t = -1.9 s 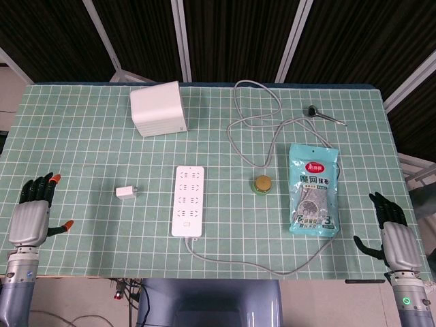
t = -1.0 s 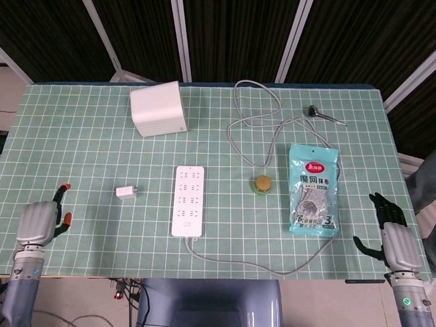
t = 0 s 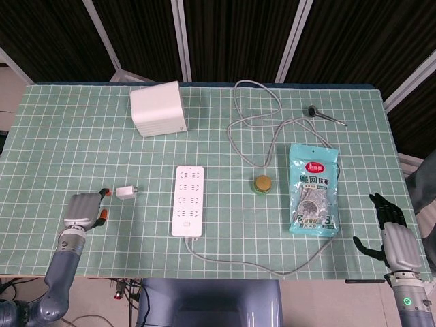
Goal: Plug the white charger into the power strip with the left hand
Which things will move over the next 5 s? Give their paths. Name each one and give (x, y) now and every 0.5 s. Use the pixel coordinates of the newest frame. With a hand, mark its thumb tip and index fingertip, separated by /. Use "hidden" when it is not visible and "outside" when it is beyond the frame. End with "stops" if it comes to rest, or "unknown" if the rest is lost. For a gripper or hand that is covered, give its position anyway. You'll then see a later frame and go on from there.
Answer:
white charger: (126, 193) (131, 191) (138, 191) (142, 191) (142, 191) (142, 192) (142, 192) (144, 187) (154, 176) (164, 171) hidden
left robot hand: (104, 211)/(109, 193) (114, 206)/(119, 189) (126, 202)/(131, 185) (135, 204)/(139, 181) (129, 200)/(131, 178) (136, 199)/(137, 180) (140, 198)/(142, 183) (143, 193)/(144, 179) (152, 182)/(156, 168) (163, 179)/(168, 165) (174, 183)/(178, 170)

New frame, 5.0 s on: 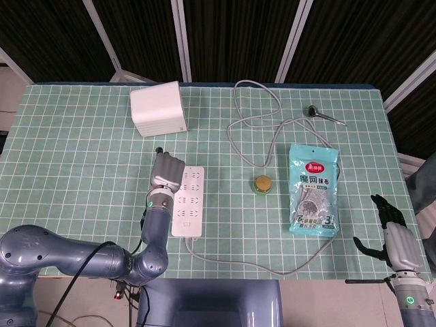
left robot hand: (174, 183)/(178, 170) (183, 186)/(188, 174) (184, 188)/(190, 175) (185, 188)/(191, 176) (185, 190)/(190, 177) (187, 191)/(192, 179) (190, 193)/(195, 181) (192, 195)/(197, 182) (189, 194)/(197, 166) (183, 195)/(194, 154) (197, 178)/(197, 160)

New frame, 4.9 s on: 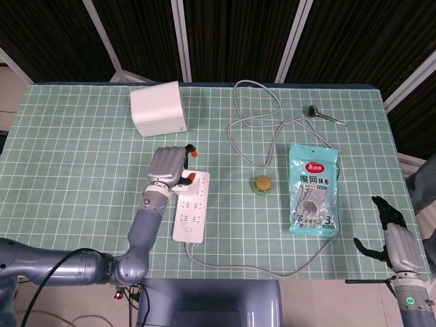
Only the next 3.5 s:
left robot hand: (193, 175)/(196, 153) (213, 190)/(204, 187) (218, 197)/(206, 195) (211, 191)/(200, 189) (219, 193)/(207, 191) (218, 194)/(206, 193) (210, 191)/(204, 186) (203, 189)/(202, 181)

